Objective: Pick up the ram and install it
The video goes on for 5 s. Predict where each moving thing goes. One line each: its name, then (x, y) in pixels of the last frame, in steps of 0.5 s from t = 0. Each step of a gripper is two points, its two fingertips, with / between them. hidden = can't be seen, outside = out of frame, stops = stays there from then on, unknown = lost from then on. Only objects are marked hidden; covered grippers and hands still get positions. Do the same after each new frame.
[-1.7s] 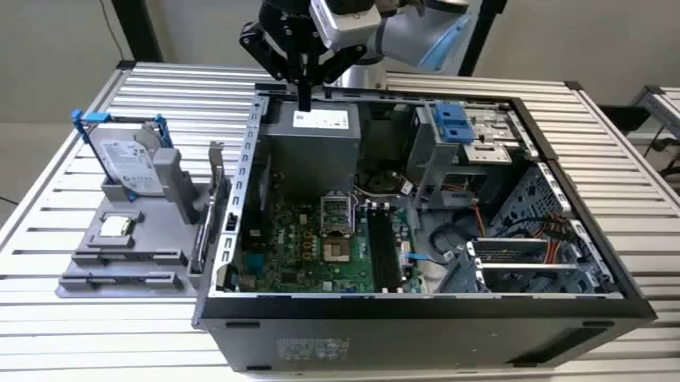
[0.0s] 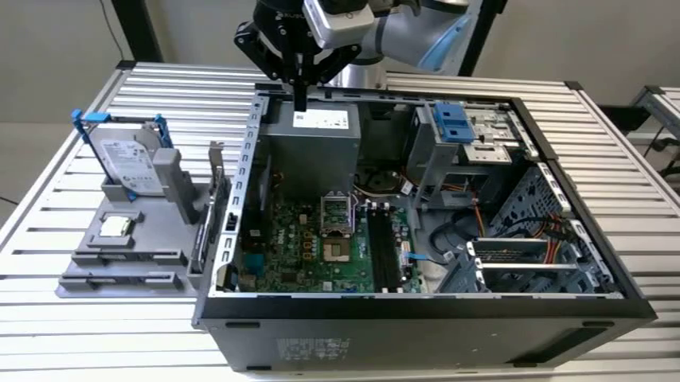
gripper: (302, 107)/(302, 107) (300, 107)/(300, 107) (298, 107)/(298, 107) (295, 107)/(295, 107) (293, 106)/(293, 106) (290, 106)/(290, 106) (288, 106)/(288, 106) (286, 106)/(286, 106) (283, 106)/(283, 106) (280, 106)/(280, 106) (277, 106)/(277, 106)

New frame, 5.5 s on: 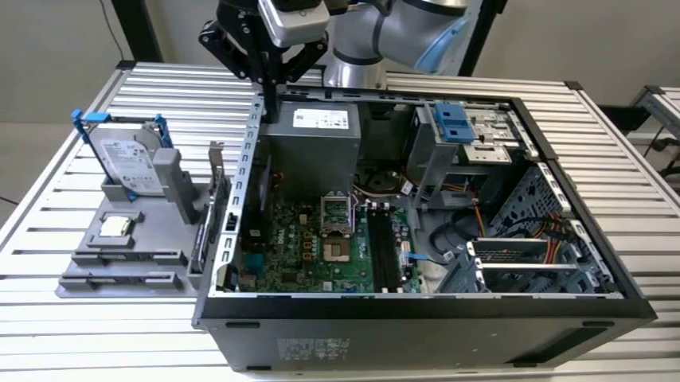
gripper: (274, 106)/(274, 106) (271, 106)/(271, 106) (268, 106)/(268, 106) (265, 106)/(265, 106) (262, 105)/(262, 105) (259, 105)/(259, 105) (256, 105)/(256, 105) (252, 105)/(252, 105) (250, 105)/(250, 105) stops

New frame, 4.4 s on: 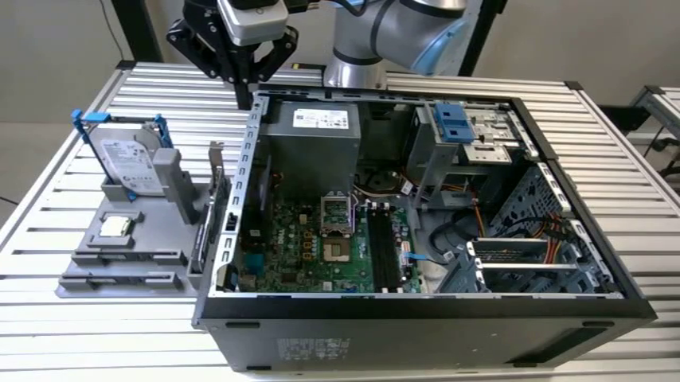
gripper: (248, 105)/(248, 105) (247, 105)/(247, 105) (245, 105)/(245, 105) (243, 105)/(243, 105) (241, 105)/(241, 105) (239, 105)/(239, 105) (236, 105)/(236, 105) (234, 105)/(234, 105) (230, 104)/(230, 104) (225, 104)/(225, 104) (219, 104)/(219, 104)

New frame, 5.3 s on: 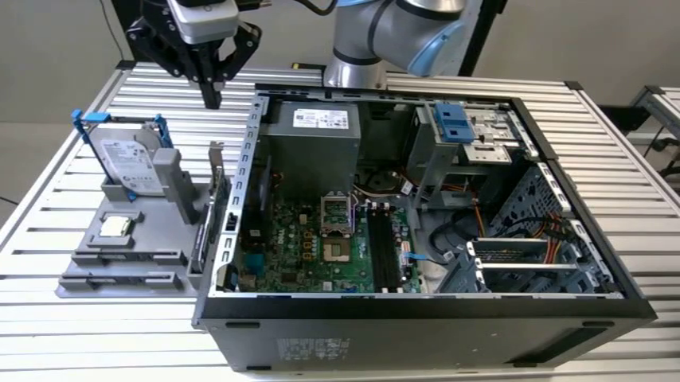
gripper: (216, 104)/(216, 104) (213, 104)/(213, 104) (209, 104)/(209, 104) (205, 104)/(205, 104) (203, 104)/(203, 104) (200, 103)/(200, 103) (197, 103)/(197, 103) (194, 103)/(194, 103) (191, 103)/(191, 103) (188, 103)/(188, 103) (185, 103)/(185, 103)

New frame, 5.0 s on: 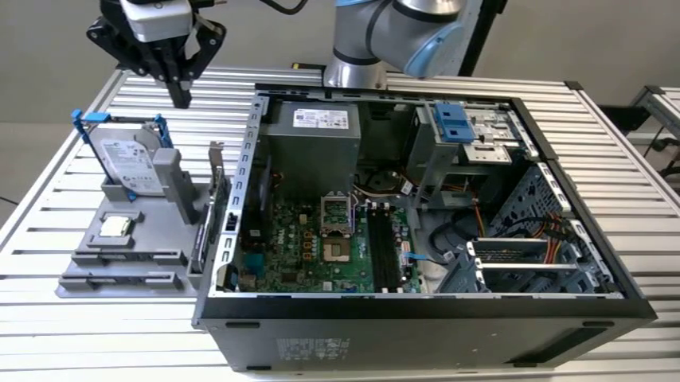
gripper: (185, 103)/(185, 103) (182, 103)/(182, 103) (179, 103)/(179, 103) (175, 103)/(175, 103) (171, 102)/(171, 102) (168, 102)/(168, 102) (164, 102)/(164, 102) (161, 102)/(161, 102) (158, 102)/(158, 102) (154, 102)/(154, 102) (151, 102)/(151, 102)

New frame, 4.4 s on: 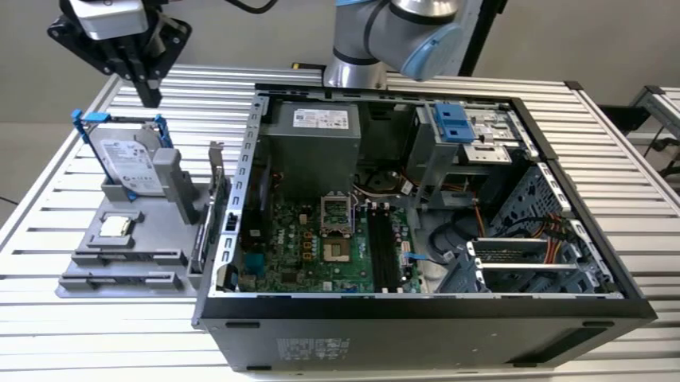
gripper: (155, 102)/(155, 102) (151, 102)/(151, 102) (147, 102)/(147, 102) (142, 101)/(142, 101) (137, 101)/(137, 101) (132, 101)/(132, 101) (128, 101)/(128, 101) (123, 101)/(123, 101) (119, 101)/(119, 101) (116, 101)/(116, 101) (112, 100)/(112, 100)

